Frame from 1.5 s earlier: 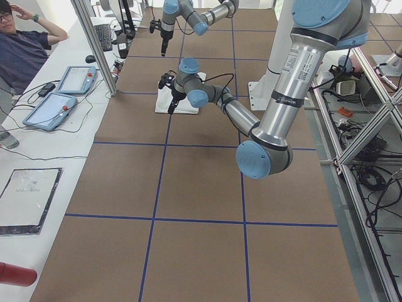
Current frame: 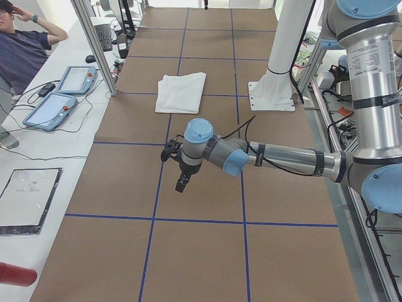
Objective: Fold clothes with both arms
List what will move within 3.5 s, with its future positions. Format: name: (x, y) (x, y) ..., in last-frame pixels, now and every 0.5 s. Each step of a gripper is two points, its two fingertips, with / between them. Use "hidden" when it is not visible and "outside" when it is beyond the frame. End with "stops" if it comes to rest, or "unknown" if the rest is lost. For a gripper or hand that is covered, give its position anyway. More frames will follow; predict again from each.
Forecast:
robot's left gripper: (181, 191)/(190, 173) (194, 207)/(202, 187) (201, 218)/(207, 197) (202, 222)/(207, 200) stops
robot's right gripper: (207, 10)/(205, 4) (211, 7)/(211, 2) stops

